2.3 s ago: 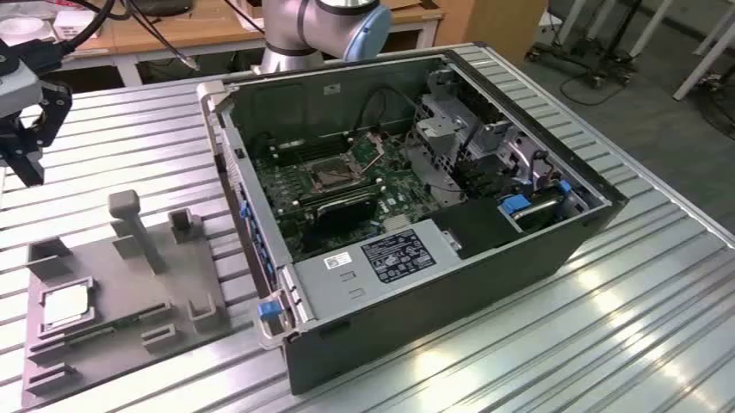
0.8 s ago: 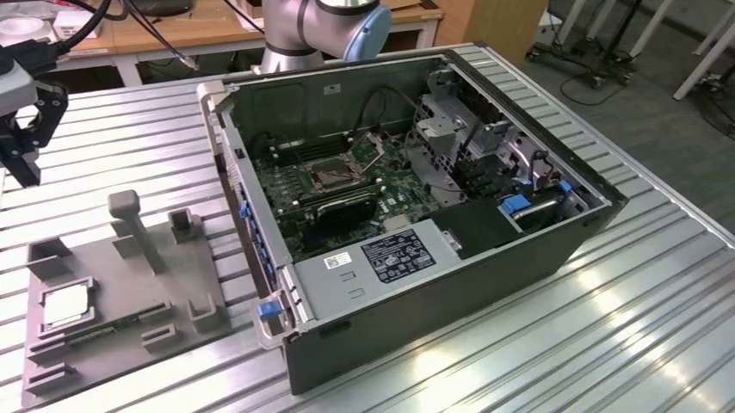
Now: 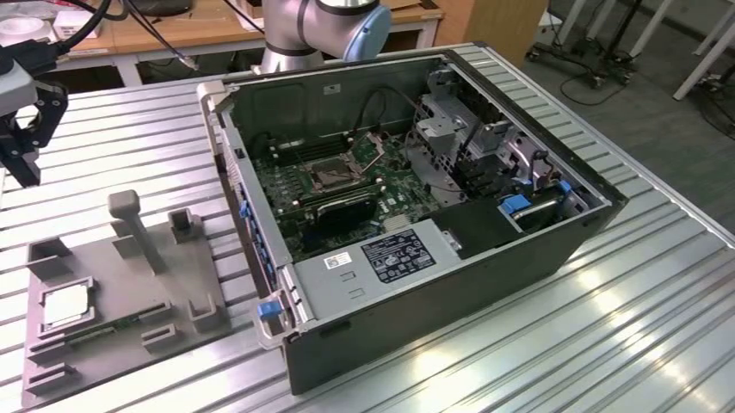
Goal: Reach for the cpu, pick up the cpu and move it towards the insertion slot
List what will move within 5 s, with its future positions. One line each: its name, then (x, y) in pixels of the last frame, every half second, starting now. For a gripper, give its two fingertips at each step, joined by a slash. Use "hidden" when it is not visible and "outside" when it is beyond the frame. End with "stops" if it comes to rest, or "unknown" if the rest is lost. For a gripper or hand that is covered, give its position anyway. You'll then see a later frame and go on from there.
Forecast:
gripper: (36, 179)/(35, 179) (40, 179)/(32, 180) (45, 178)/(27, 182) (49, 176)/(22, 182) (53, 175)/(17, 183) (53, 175)/(17, 183) (55, 175)/(11, 184) stops

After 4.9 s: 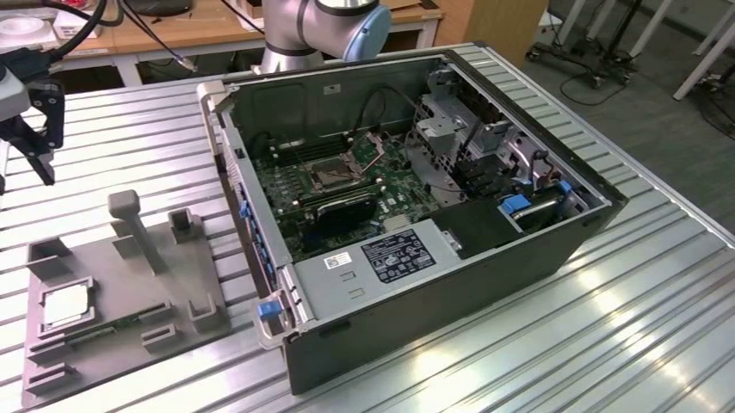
gripper: (52, 179)/(8, 189) (54, 186)/(10, 196) (54, 193)/(10, 203) (54, 193)/(10, 203) (54, 194)/(10, 204) (50, 198)/(6, 208) (52, 198)/outside stops

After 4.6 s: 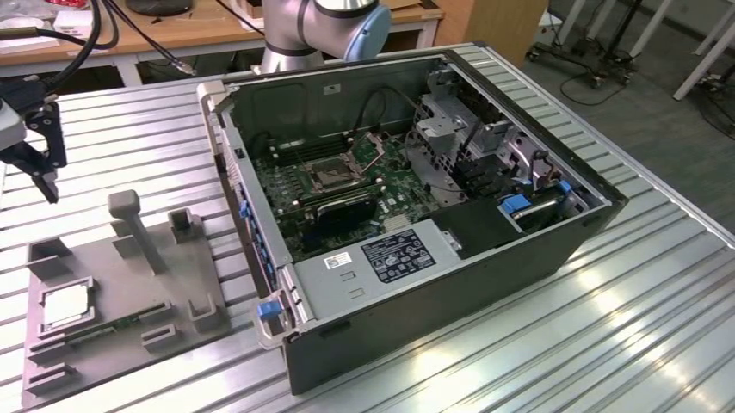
gripper: (52, 198)/outside (56, 197)/outside (60, 198)/outside (63, 201)/outside (68, 207)/(0, 223) (71, 212)/(6, 229) (75, 217)/(10, 233) (77, 220)/(13, 237) (76, 224)/(13, 241) (71, 231)/(8, 248) (70, 233)/(6, 250)

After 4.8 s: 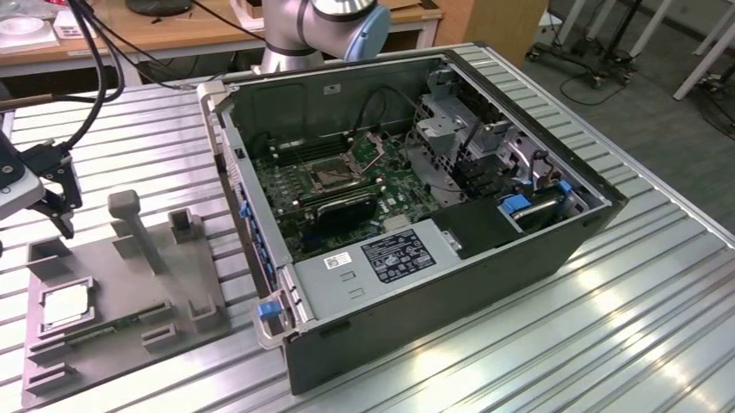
gripper: (70, 233)/(6, 250) (70, 233)/(6, 250) (70, 232)/(7, 250) (70, 232)/(7, 250) (70, 232)/(7, 250) (71, 233)/(8, 251) (73, 236)/(10, 254) (76, 239)/(14, 257) (78, 243)/(18, 260) stops

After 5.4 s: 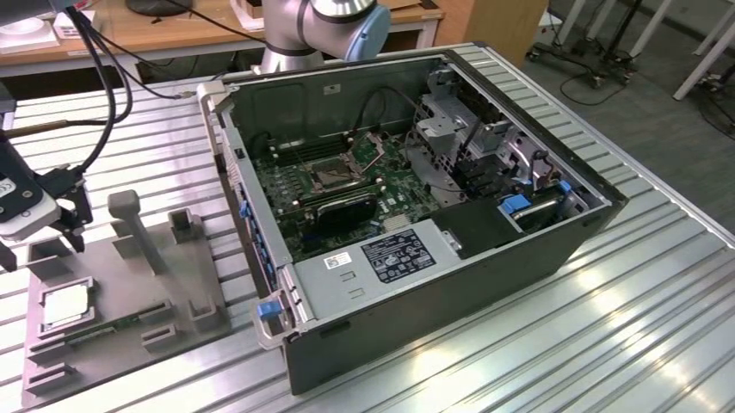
gripper: (81, 246)/(20, 263) (80, 246)/(20, 264) (76, 250)/(16, 267) (76, 255)/(16, 273) (79, 266)/(19, 285) (83, 272)/(24, 291) (85, 277)/(26, 296) (86, 283)/(28, 302) (88, 288)/(31, 306) (91, 291)/(36, 309) (94, 295)/(40, 313)

